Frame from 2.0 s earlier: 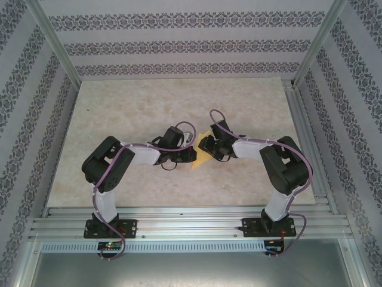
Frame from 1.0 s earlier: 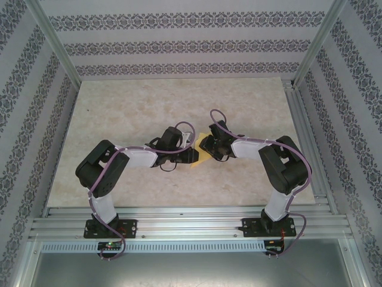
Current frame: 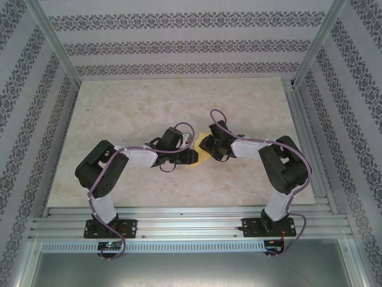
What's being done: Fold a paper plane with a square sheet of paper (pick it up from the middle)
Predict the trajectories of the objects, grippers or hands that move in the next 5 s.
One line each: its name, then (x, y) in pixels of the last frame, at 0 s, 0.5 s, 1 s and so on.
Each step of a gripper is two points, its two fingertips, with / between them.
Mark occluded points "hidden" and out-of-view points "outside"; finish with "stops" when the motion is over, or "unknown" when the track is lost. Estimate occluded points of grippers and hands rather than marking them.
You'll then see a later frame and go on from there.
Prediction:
robot's left gripper: (193, 160)/(198, 159) (189, 158)/(195, 157) (193, 156)/(197, 156) (198, 156)/(199, 156) (201, 158)/(201, 158) (202, 159)/(202, 159) (203, 160)/(205, 160) (205, 161)/(206, 161) (204, 162)/(206, 162) (197, 159)/(201, 159) (195, 162)/(202, 163)

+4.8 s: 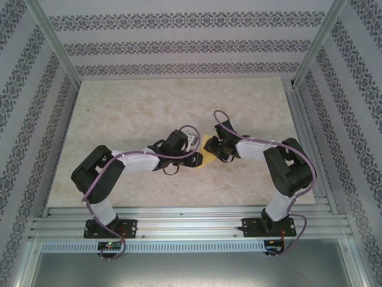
robot's left gripper: (195, 160)/(201, 161) (195, 161)/(201, 162) (197, 159)/(199, 160) (198, 160)/(200, 161) (200, 161)/(201, 161) (201, 162)/(202, 162) (199, 161)/(203, 161) (200, 157)/(204, 158) (201, 160)/(206, 160) (204, 158)/(208, 159) (202, 154)/(208, 155)

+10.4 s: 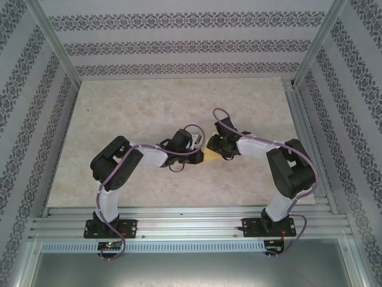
robot's right gripper: (210, 146)/(218, 151) (208, 143)/(209, 144) (205, 151)/(205, 151) (206, 150)/(206, 150) (216, 142)/(216, 142) (228, 135)/(229, 136) (221, 125)/(223, 126) (214, 140)/(215, 141) (225, 134)/(226, 135) (231, 126)/(233, 128) (205, 144)/(207, 145)

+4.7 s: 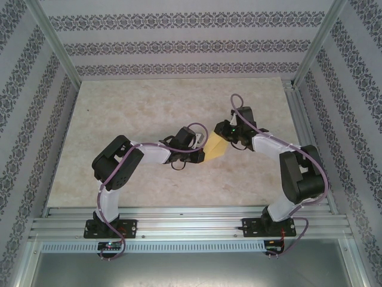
robot's left gripper: (203, 159)/(203, 159) (203, 159)/(203, 159) (201, 160)/(204, 160) (204, 162)/(207, 163) (202, 160)/(205, 161) (203, 158)/(205, 158) (203, 160)/(205, 160) (201, 160)/(202, 160) (199, 161)/(200, 161) (196, 163)/(197, 163) (196, 158)/(197, 158)
robot's right gripper: (216, 130)/(218, 131) (205, 146)/(207, 147) stops

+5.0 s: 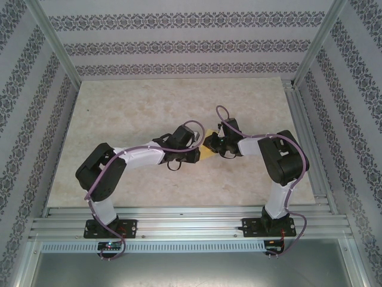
yellow folded paper: (210, 145) (210, 145) (210, 144) (211, 145) (211, 145) (211, 145) (211, 145) (211, 145) (210, 144) (208, 143) (197, 129)
robot's left gripper: (196, 158)/(198, 158) (199, 157)/(199, 157) (196, 160)/(197, 160) (195, 162)/(195, 162) (195, 162)/(195, 162) (195, 162)/(195, 162) (195, 162)/(195, 162) (191, 163)/(196, 164) (176, 147)/(189, 147) (166, 150)/(183, 149) (168, 142)/(181, 139)
robot's right gripper: (204, 146)/(205, 147) (203, 145)/(205, 146) (204, 145)/(205, 146) (203, 150)/(204, 151) (198, 156)/(198, 156) (199, 155)/(199, 156) (210, 147)/(211, 147) (221, 132)/(226, 137) (208, 143)/(212, 147) (206, 141)/(206, 142) (196, 122)/(196, 122)

